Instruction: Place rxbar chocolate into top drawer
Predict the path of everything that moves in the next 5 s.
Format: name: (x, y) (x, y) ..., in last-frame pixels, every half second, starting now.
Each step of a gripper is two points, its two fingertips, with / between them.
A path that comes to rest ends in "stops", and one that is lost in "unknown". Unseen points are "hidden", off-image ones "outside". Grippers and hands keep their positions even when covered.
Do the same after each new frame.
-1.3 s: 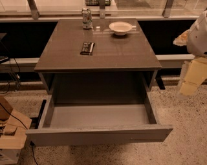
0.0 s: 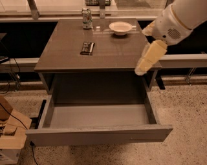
robot gripper: (139, 73)/(143, 32) (130, 67)/(136, 30) (120, 63)/(126, 29) (110, 60)/(116, 28) (99, 57)/(106, 30) (90, 55)/(97, 33) (88, 53)/(95, 33) (85, 55)/(94, 34) (83, 55)/(92, 37) (82, 54)/(89, 40) (81, 53)/(87, 43)

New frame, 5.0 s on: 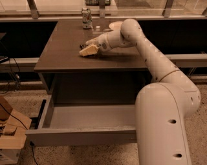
black rxbar chocolate bar: (88, 50) (85, 46) (83, 41) (83, 41) (91, 50) (99, 60) (106, 86) (107, 98) (107, 101) (107, 104) (107, 107)
robot gripper: (81, 53)/(87, 43) (78, 50)/(84, 39) (76, 45)/(81, 33) (76, 45)/(81, 31) (83, 54)/(90, 41) (90, 64)/(99, 51) (97, 89)/(107, 78) (97, 100)/(108, 90) (97, 103)/(107, 93) (98, 106)/(108, 97) (98, 109)/(108, 100)

